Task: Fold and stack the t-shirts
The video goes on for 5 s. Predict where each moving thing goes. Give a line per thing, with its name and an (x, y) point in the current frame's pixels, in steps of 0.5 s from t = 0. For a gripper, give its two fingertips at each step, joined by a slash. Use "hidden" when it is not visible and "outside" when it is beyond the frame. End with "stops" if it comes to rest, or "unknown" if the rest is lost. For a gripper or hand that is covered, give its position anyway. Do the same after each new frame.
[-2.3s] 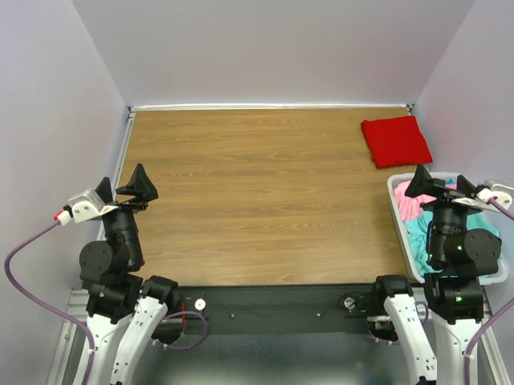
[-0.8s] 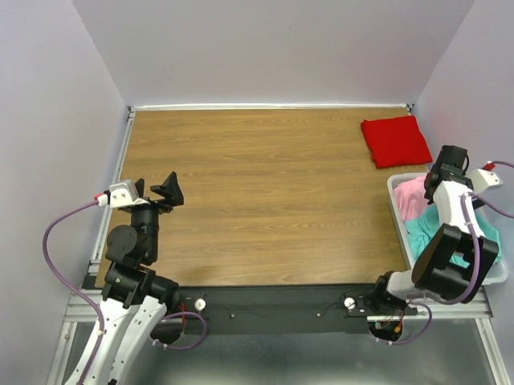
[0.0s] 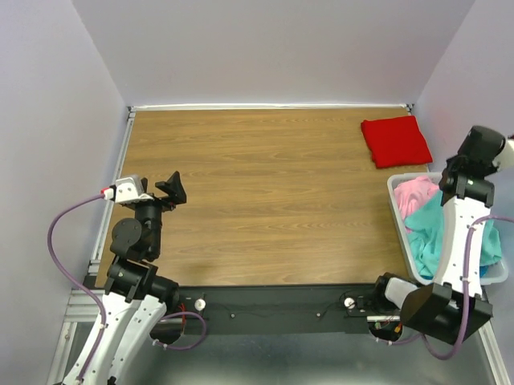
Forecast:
turquoise t-shirt: (450, 234) (382, 165) (276, 127) (247, 172) (248, 172) (249, 172) (249, 172) (246, 183) (244, 196) (245, 205) (245, 205)
robot's left gripper: (147, 177)/(176, 171) (150, 177)/(179, 171) (151, 177)/(180, 171) (154, 176)/(182, 171) (161, 177)/(189, 171) (165, 176)/(193, 172) (209, 140)/(233, 140) (210, 178)/(232, 179) (200, 223)/(223, 221) (187, 183)/(211, 178) (187, 147)/(203, 146)
robot's right gripper: (466, 162)/(466, 162) (351, 79)/(351, 79) (293, 59)/(293, 59) (329, 186)/(349, 184) (287, 196)/(301, 193) (285, 197)/(300, 196) (287, 195)/(304, 194) (288, 201)/(304, 200) (299, 203)/(316, 203) (301, 194)/(317, 193) (303, 199)/(318, 198)

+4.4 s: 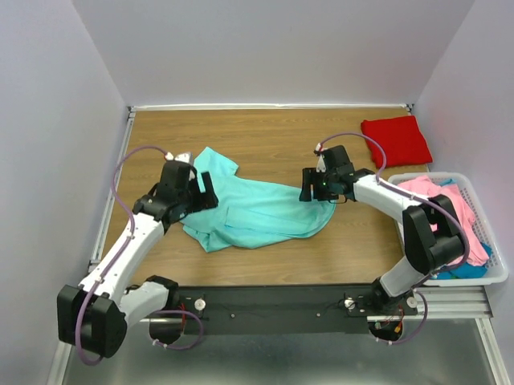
turquoise t-shirt: (245, 205) (245, 205) (245, 205) (245, 205) (245, 205) (245, 205) (245, 204) (244, 203) (244, 203) (244, 203) (244, 176)
robot's left gripper: (193, 204)/(216, 199) (189, 146)/(204, 144) (191, 147)/(205, 147) (198, 149)/(204, 149) (199, 152)/(205, 152) (198, 153)/(198, 153) (195, 144)/(195, 144) stops
robot's right gripper: (301, 198)/(317, 198) (303, 197)/(318, 196) (302, 201)/(317, 199) (302, 202)/(316, 200) (302, 203)/(317, 202) (308, 200)/(324, 199) (330, 194)/(342, 195) (327, 197)/(337, 198) (326, 194)/(336, 195) (330, 194)/(334, 195) (331, 192)/(331, 192)

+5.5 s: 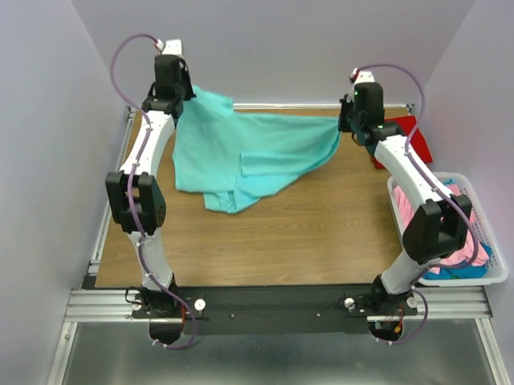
turquoise t-shirt: (243, 149) (245, 79) (234, 151) (246, 172) (259, 182) (260, 179) (261, 184) stops
robot's left gripper: (185, 87)/(185, 87) (99, 26)/(99, 26) (67, 57)/(67, 57) (172, 87)/(172, 87) (198, 107)/(198, 107) (199, 110)/(199, 110) (195, 126)/(195, 126) (194, 135)/(194, 135) (195, 145)/(195, 145) (196, 148)/(196, 148) (196, 151)/(196, 151)
robot's right gripper: (342, 120)/(342, 120) (393, 72)/(393, 72) (402, 106)/(402, 106) (346, 148)/(346, 148) (347, 154)/(347, 154) (347, 151)/(347, 151) (351, 155)/(351, 155) (351, 162)/(351, 162) (346, 164)/(354, 163) (337, 145)/(348, 147) (328, 156)/(337, 159)

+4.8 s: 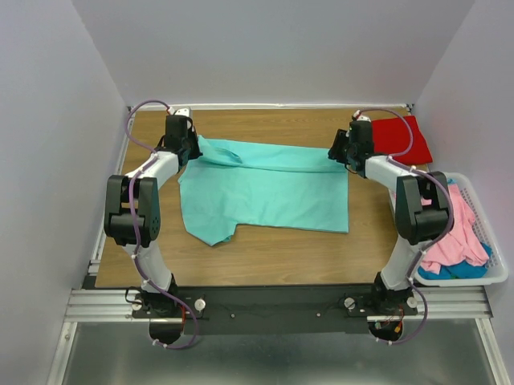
turquoise t-shirt: (259, 188) (259, 188) (259, 188) (259, 188) (259, 190) (259, 190) (259, 190) (263, 191) (267, 192) (271, 193) (271, 193)
robot's left gripper: (196, 150)/(196, 150) (196, 151)/(196, 151) (196, 154)/(196, 154) (196, 160)/(196, 160) (197, 174)/(197, 174) (185, 169)/(192, 166) (197, 143)/(199, 142) (200, 162)/(201, 161) (188, 153)/(196, 149) (177, 173)/(189, 169) (180, 185)/(191, 181)
robot's right gripper: (329, 152)/(339, 155) (327, 165)/(334, 167) (329, 171)/(334, 172) (330, 172)/(334, 174) (329, 172)/(334, 174) (327, 167)/(334, 169) (330, 157)/(336, 159) (340, 159)/(345, 162) (331, 149)/(337, 153) (257, 164)/(262, 165) (249, 181)/(253, 184)

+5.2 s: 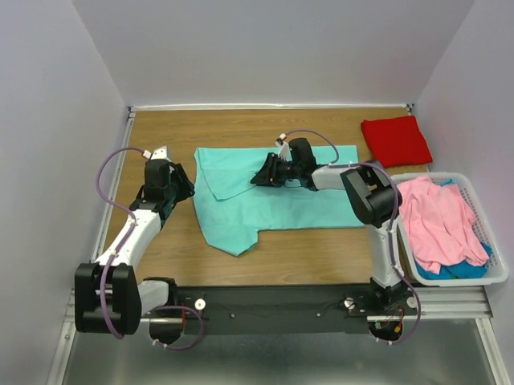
robot's left gripper: (182, 189)/(193, 185) (190, 209)/(201, 205) (200, 224)/(208, 222) (196, 224)/(202, 222) (199, 226)/(205, 225) (201, 223)/(201, 223) (197, 217)/(197, 217) (198, 214)/(198, 214) (198, 213)/(198, 213) (198, 211)/(198, 211) (198, 199)/(198, 199)
robot's right gripper: (252, 182)/(257, 183) (292, 189)/(301, 189) (316, 196)/(326, 196) (318, 201)/(328, 201) (318, 203)/(329, 202) (322, 204)/(332, 204) (347, 213)/(358, 218) (356, 224)/(367, 229) (358, 227)/(366, 231) (362, 227)/(362, 227) (363, 216)/(363, 216)

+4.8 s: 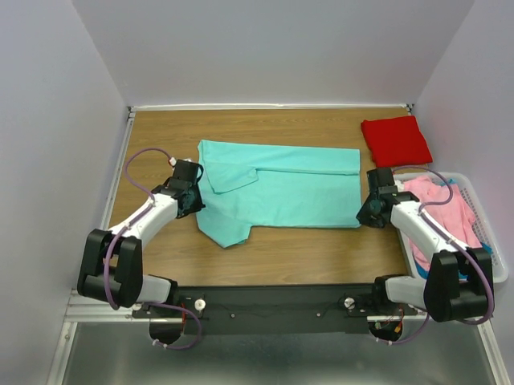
turquoise t-shirt: (272, 189) (273, 183) (275, 176) (275, 173) stops
robot's left gripper: (197, 208)/(197, 208) (199, 190)/(199, 190) (200, 176)/(200, 176) (199, 172)/(199, 172) (200, 172)/(200, 172) (201, 174)/(201, 174) (192, 165)/(202, 161) (176, 189)/(186, 184) (209, 202)/(219, 195) (221, 200)/(228, 193) (225, 182)/(225, 182)
robot's right gripper: (363, 222)/(363, 222) (362, 204)/(362, 204) (363, 187)/(363, 187) (366, 187)/(366, 187) (364, 181)/(364, 181) (361, 182)/(361, 182) (350, 166)/(358, 169) (323, 179)/(331, 181) (308, 184)/(317, 186) stops

